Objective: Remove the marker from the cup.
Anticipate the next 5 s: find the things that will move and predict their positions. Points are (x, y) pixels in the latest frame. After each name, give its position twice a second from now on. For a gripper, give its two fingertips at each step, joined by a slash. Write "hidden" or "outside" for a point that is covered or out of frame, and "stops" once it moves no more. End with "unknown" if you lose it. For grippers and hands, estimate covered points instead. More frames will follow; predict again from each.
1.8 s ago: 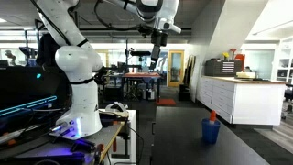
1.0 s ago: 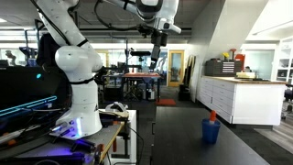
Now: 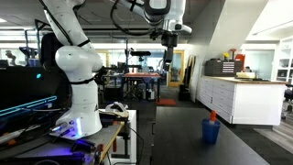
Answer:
gripper: (167, 71)/(165, 69) (180, 70)/(175, 69) (190, 70)/(184, 68) (190, 69)/(184, 68) (196, 69)/(188, 67) (206, 71)/(196, 69) (209, 79)/(199, 76) (209, 84)/(197, 81) (207, 88)/(196, 83) (207, 88)/(196, 83) (211, 95)/(199, 89)

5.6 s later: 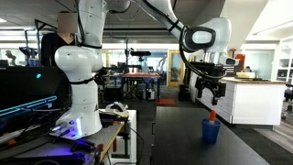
gripper: (214, 104)/(200, 98) (214, 107)/(200, 101) (217, 106)/(200, 100) (219, 106)/(202, 100) (218, 109)/(200, 102) (216, 113)/(199, 106) (218, 117)/(200, 110) (222, 117)/(203, 111) (221, 119)/(208, 115) (219, 119)/(214, 117) (220, 119)/(215, 117)

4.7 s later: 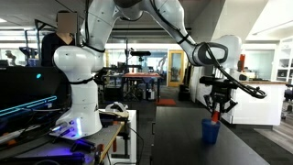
marker with orange cap: (213, 126) (216, 124) (219, 123) (221, 124) (217, 127) (214, 127) (214, 123) (217, 117) (220, 110) (216, 105) (209, 102)
gripper: (219, 119)/(214, 118) (221, 118)/(216, 117) (225, 116)/(220, 114) (229, 116)/(223, 114) (225, 121)/(219, 119) (221, 121)/(216, 119) (222, 117)/(216, 115) (225, 111)/(219, 109) (228, 102)/(222, 101) (226, 98)/(220, 97) (217, 95)/(213, 94)

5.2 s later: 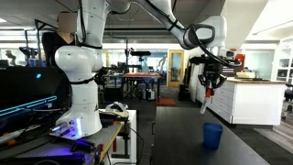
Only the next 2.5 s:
marker with orange cap: (206, 101) (199, 106) (192, 111) (192, 121) (194, 128) (195, 128)
gripper: (213, 95)/(209, 94) (205, 100)/(201, 99) (199, 107)/(196, 105) (195, 112)/(191, 109) (198, 114)/(187, 109) (203, 111)/(189, 104)

